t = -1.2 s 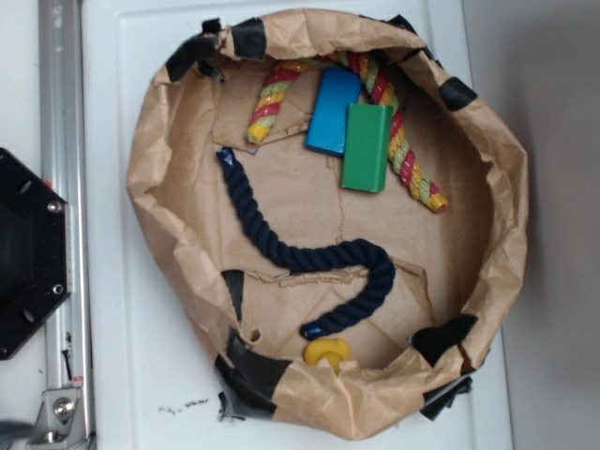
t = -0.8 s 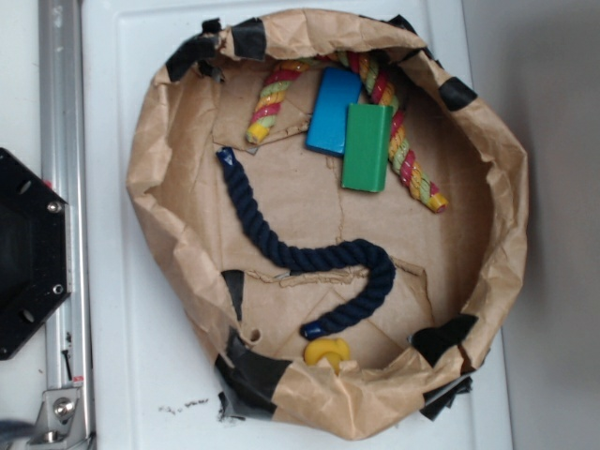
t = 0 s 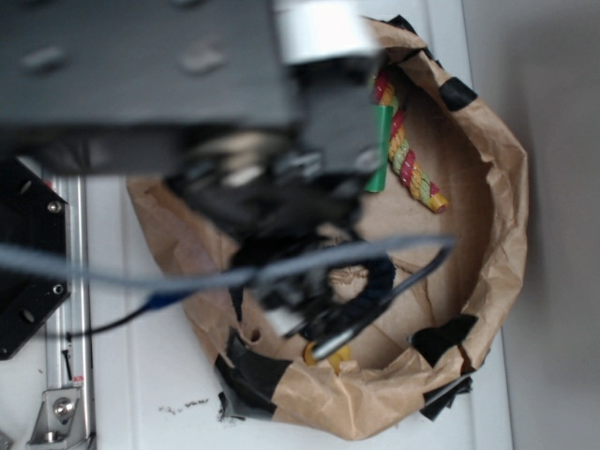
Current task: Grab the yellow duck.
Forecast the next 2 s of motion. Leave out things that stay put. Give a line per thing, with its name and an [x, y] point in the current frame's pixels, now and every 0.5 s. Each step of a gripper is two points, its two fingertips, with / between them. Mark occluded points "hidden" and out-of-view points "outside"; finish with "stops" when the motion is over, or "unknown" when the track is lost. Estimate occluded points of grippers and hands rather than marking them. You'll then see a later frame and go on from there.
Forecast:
yellow rubber duck: [327, 354] [327, 354] [322, 355] [308, 356] [298, 339]
robot's right gripper: [212, 185]/[284, 284] [272, 265]/[348, 332] [291, 336]/[365, 396] [280, 359]/[331, 399] [285, 334]/[325, 383]

